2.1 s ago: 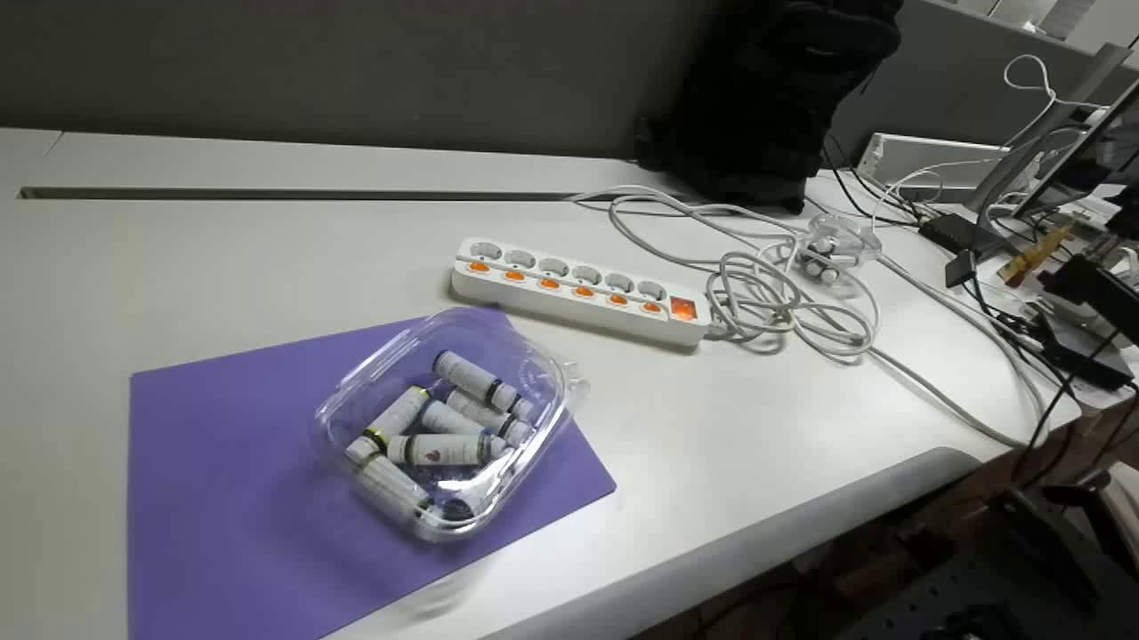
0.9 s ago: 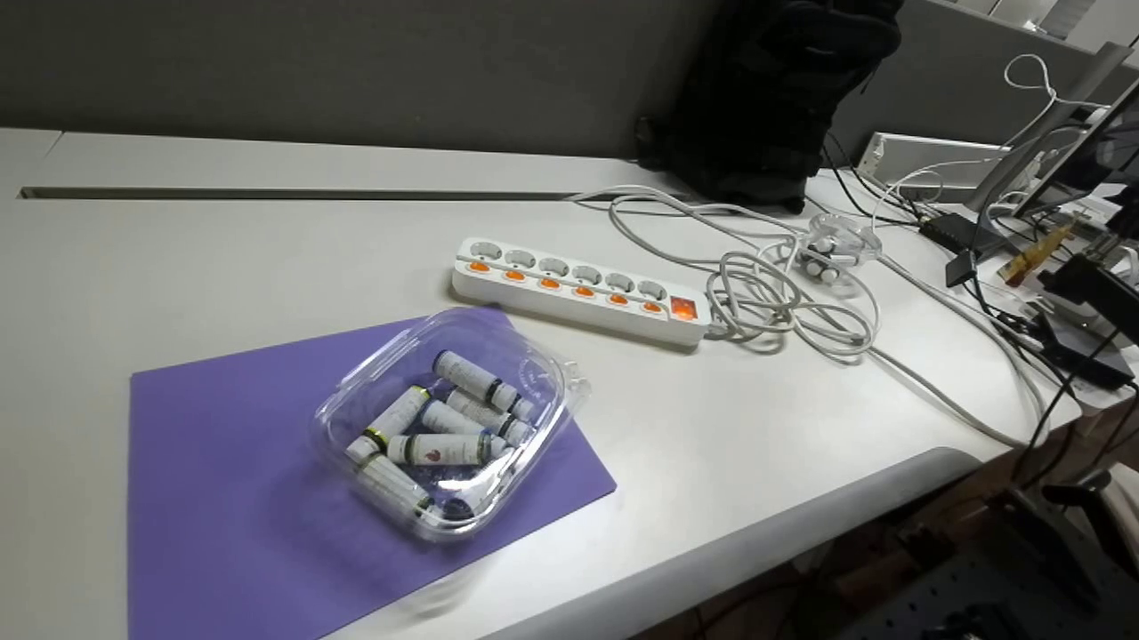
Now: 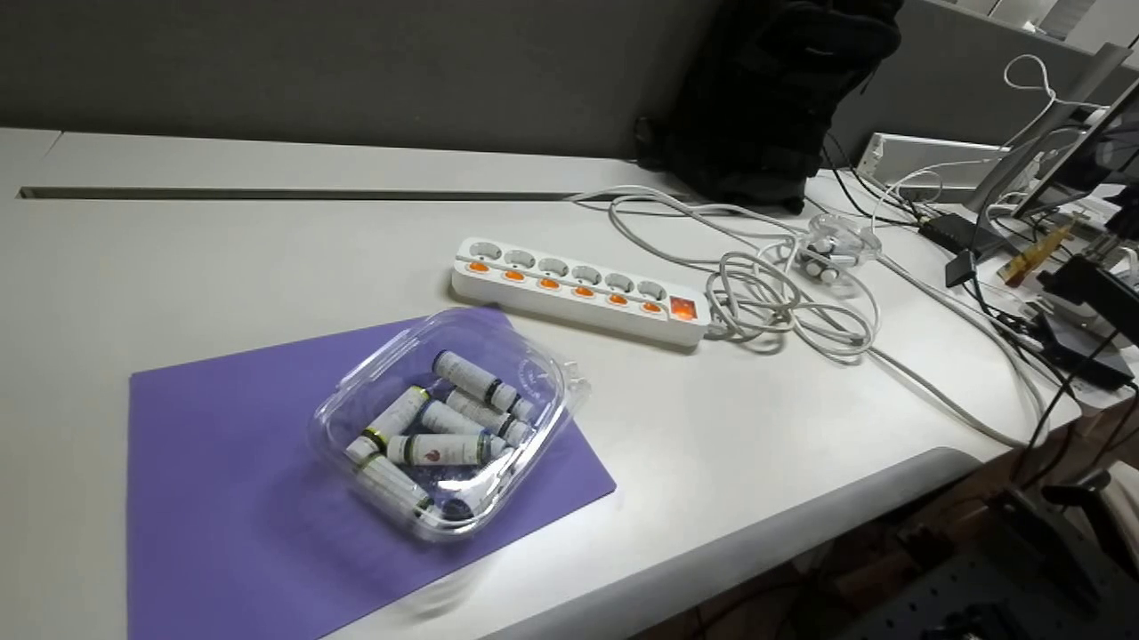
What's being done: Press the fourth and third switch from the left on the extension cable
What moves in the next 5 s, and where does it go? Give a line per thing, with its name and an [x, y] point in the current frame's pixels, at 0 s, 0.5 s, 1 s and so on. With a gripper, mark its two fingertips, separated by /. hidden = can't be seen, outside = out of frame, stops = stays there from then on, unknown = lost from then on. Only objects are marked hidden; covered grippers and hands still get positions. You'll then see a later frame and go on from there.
black robot gripper: outside outside outside [764, 100]/[834, 104] [699, 131]/[772, 134] [658, 166]/[732, 165] [626, 193]/[699, 187] [605, 209]/[672, 198] [574, 241]/[627, 230] [592, 242]/[617, 240] [600, 249]/[607, 250]

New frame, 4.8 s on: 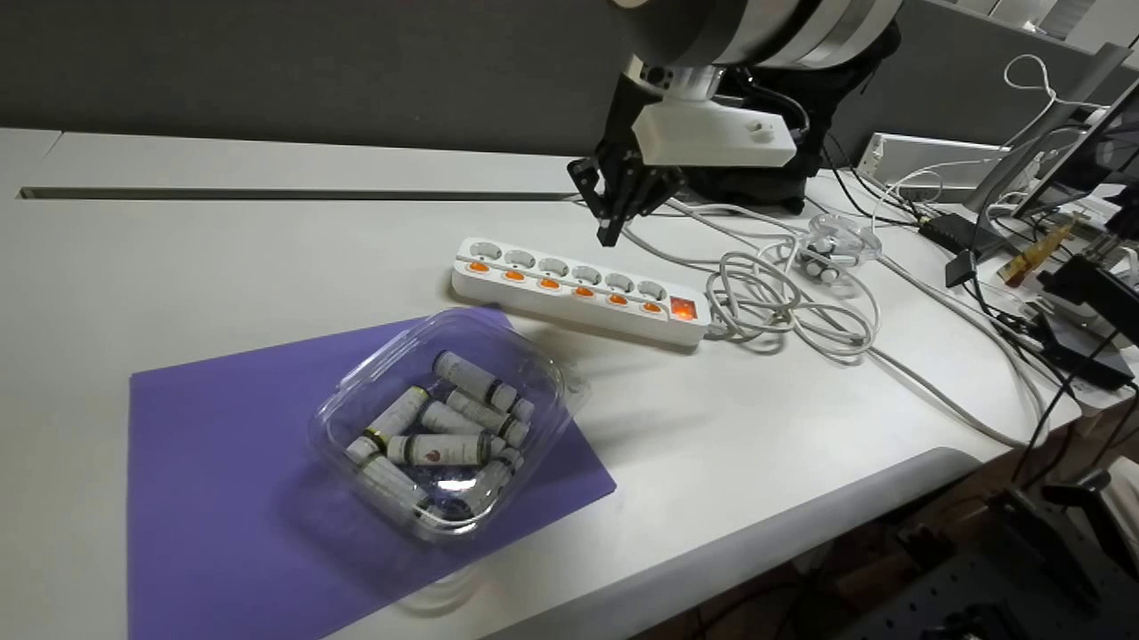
black robot gripper: [603, 244]/[610, 245] [594, 256]/[602, 258] [586, 269]/[593, 271] [578, 280]/[585, 282] [578, 283]/[585, 285] [577, 286]/[584, 288] [576, 288]/[583, 290] [574, 289]/[581, 291] [572, 290]/[579, 291] [558, 282]/[565, 284] [536, 270]/[543, 272]

